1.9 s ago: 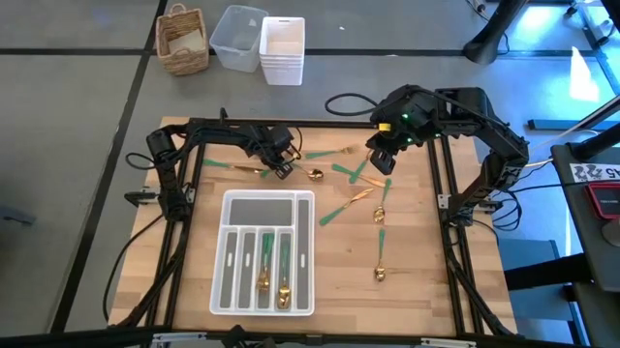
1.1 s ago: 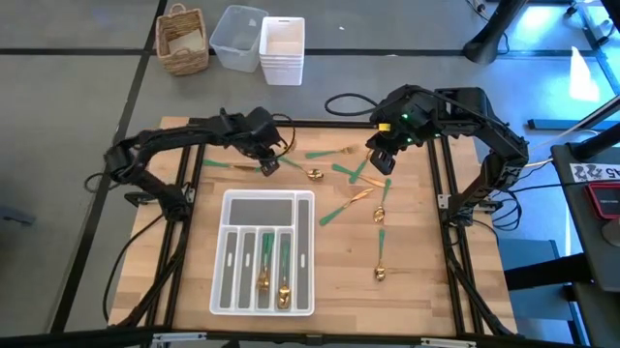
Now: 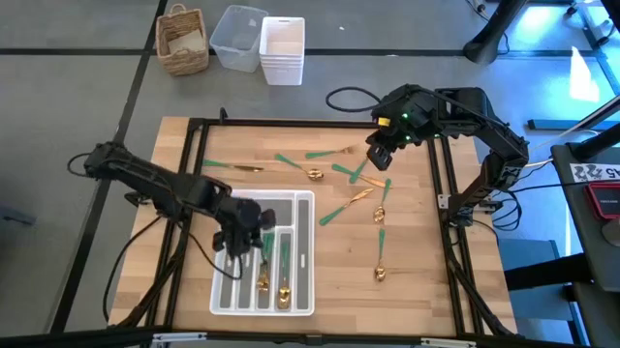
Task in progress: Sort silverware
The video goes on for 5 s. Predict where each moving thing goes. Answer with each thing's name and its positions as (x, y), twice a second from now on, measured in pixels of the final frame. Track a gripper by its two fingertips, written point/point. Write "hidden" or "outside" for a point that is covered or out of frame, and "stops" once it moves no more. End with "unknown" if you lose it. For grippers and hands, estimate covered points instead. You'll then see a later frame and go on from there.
green-handled gold fork: (248, 245) (255, 258) (259, 259) (262, 261) stops
robot's left gripper: (262, 246)/(262, 247) (265, 263)/(265, 263) (265, 264)/(264, 264) (267, 263)/(264, 263) (267, 255)/(261, 258) (254, 227)/(251, 233) (245, 211)/(244, 217) stops
robot's right gripper: (368, 141)/(369, 139) (355, 142)/(357, 140) (344, 155)/(345, 152) (343, 155)/(345, 153) (326, 146)/(328, 144) (301, 141)/(303, 139) (297, 157)/(300, 154) (298, 167)/(301, 163) (301, 166)/(304, 162) stops

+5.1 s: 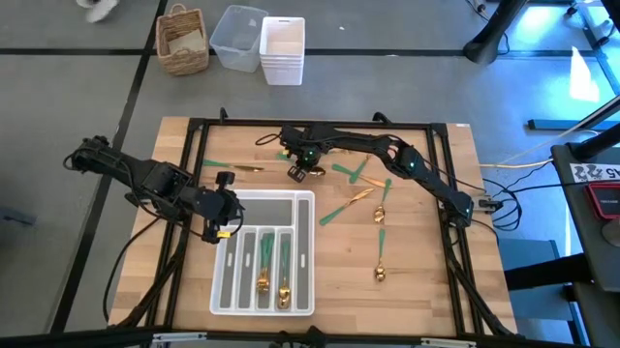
green-handled gold spoon: (301, 165) (301, 166) (301, 165) (301, 163) (300, 164) (303, 165) (305, 183) (295, 228) (286, 258) (279, 272) (283, 277)
robot's left gripper: (244, 209)/(243, 216) (244, 209)/(243, 215) (244, 209)/(243, 216) (244, 209)/(243, 216) (244, 209)/(243, 216) (244, 209)/(243, 216) (235, 205)/(235, 212) (228, 184)/(229, 190) (223, 166)/(225, 172) (225, 171)/(224, 176) (225, 173)/(225, 179)
robot's right gripper: (305, 166)/(306, 165) (305, 167)/(305, 167) (304, 167)/(306, 165) (304, 166)/(307, 163) (305, 165)/(306, 164) (307, 168)/(307, 167) (308, 185)/(309, 185) (298, 236)/(298, 236) (289, 256)/(290, 255) (276, 275)/(276, 275) (283, 274)/(283, 274)

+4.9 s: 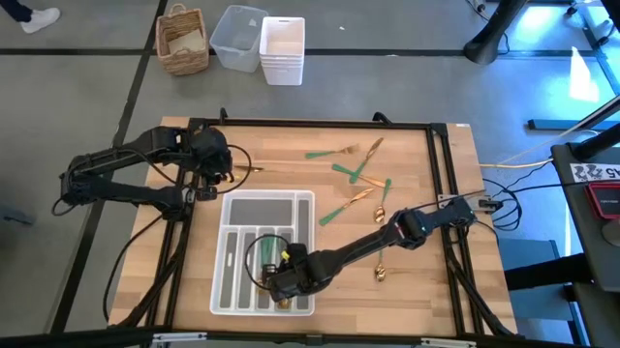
robot's left gripper: (225, 173)/(225, 179) (225, 173)/(225, 179) (224, 174)/(223, 180) (222, 174)/(222, 180) (223, 174)/(222, 180) (236, 175)/(235, 180) (233, 165)/(233, 170) (228, 160)/(227, 165) (230, 159)/(229, 164) (230, 162)/(229, 167) (232, 165)/(231, 169)
robot's right gripper: (283, 274)/(283, 274) (280, 277)/(284, 277) (276, 279)/(282, 279) (269, 291)/(275, 291) (260, 278)/(266, 277) (293, 239)/(299, 236) (341, 192)/(346, 187) (349, 169)/(354, 164) (353, 165)/(358, 160) stops

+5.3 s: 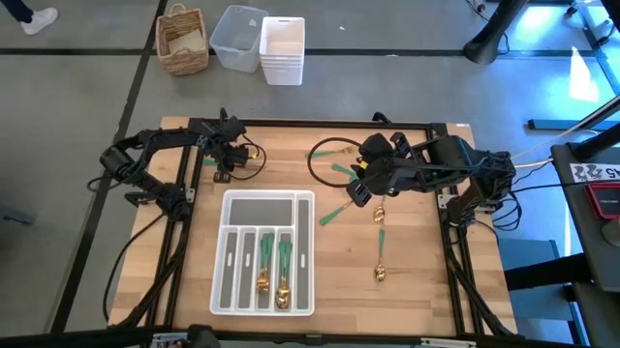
robot's right gripper: (353, 165)/(359, 160) (368, 154)/(373, 148) (369, 153)/(375, 147) (387, 140)/(393, 134) (375, 163)/(380, 156) (363, 189)/(367, 182) stops

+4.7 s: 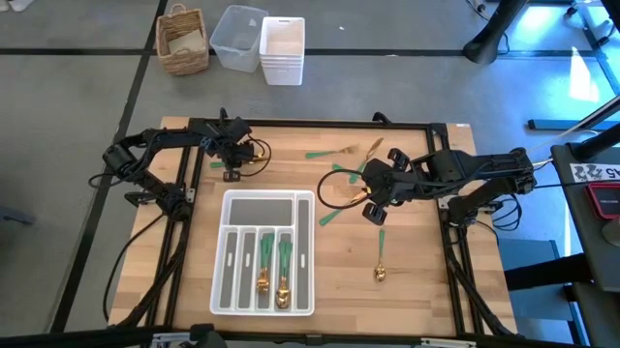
green-handled gold knife: (240, 162) (239, 161) (236, 160) (236, 159) (235, 159) (235, 158) (235, 158) (238, 158) (242, 157) (249, 154) (264, 145)
robot's left gripper: (238, 164)/(238, 166) (238, 161)/(238, 167) (237, 158)/(237, 164) (237, 155)/(238, 161) (238, 155)/(239, 160) (237, 159)/(238, 164) (236, 163)/(237, 167) (238, 164)/(238, 165) (244, 158)/(244, 160) (248, 158)/(249, 159) (264, 143)/(265, 144)
robot's right gripper: (363, 189)/(367, 182) (363, 189)/(367, 182) (363, 189)/(367, 182) (373, 167)/(377, 161) (368, 159)/(371, 153) (361, 177)/(363, 172) stops

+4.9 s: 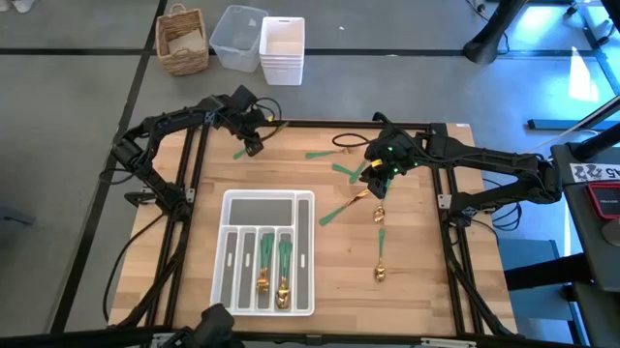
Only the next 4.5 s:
green-handled gold knife: (262, 140) (276, 166) (270, 220) (253, 248) (243, 264) (247, 267) stops
robot's left gripper: (260, 142)/(261, 143) (276, 167)/(275, 168) (272, 221)/(270, 223) (257, 254)/(254, 255) (247, 259)/(244, 260) (251, 261)/(245, 262) (255, 259)/(248, 261) (258, 242)/(254, 250) (253, 231)/(252, 239) (252, 230)/(252, 238)
robot's right gripper: (360, 179)/(362, 175) (368, 185)/(369, 180) (374, 189)/(376, 184) (374, 189)/(377, 185) (373, 188)/(376, 184) (371, 187)/(375, 184) (365, 191)/(367, 186) (351, 188)/(353, 182) (349, 196)/(349, 190) (348, 203)/(347, 198)

